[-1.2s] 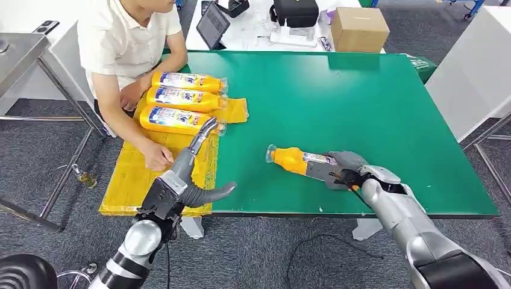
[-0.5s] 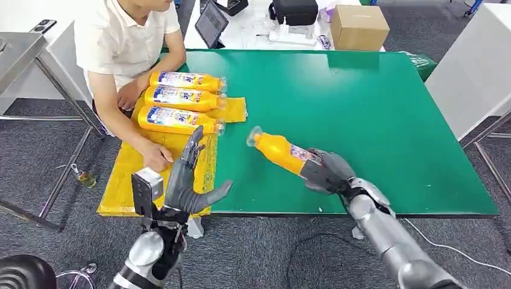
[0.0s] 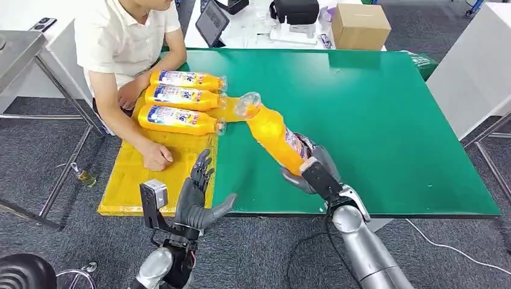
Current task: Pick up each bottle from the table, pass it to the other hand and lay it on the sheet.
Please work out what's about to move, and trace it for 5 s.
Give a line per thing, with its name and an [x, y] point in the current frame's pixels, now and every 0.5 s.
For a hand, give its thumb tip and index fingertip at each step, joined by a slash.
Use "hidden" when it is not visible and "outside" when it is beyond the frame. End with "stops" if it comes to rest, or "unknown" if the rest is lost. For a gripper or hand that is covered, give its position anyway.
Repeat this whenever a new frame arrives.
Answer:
orange juice bottle: [279, 141] [255, 145] [217, 158] [217, 163] [213, 164] [193, 159] [180, 157] [181, 162] [192, 168] [190, 163] [190, 164]
left robot hand: [236, 195]/[208, 149] [235, 187]/[210, 144] [236, 173]/[207, 128] [239, 174]/[209, 131] [235, 174]/[202, 139] [217, 170]/[182, 139] [198, 171]/[188, 140] [194, 178]/[200, 147] [208, 185]/[211, 150] [211, 183]/[210, 142] [216, 178]/[208, 132]
right robot hand: [282, 171]/[291, 136] [263, 180]/[269, 140] [229, 197]/[235, 156] [228, 203]/[235, 160] [231, 205]/[238, 160] [249, 201]/[261, 149] [282, 190]/[303, 142] [296, 184]/[321, 139] [286, 188]/[308, 143] [287, 190]/[309, 147] [296, 191]/[318, 151]
human hand on the left: [172, 159]/[167, 164] [171, 159]/[166, 164] [130, 134]/[129, 140] [133, 130]/[130, 136] stops

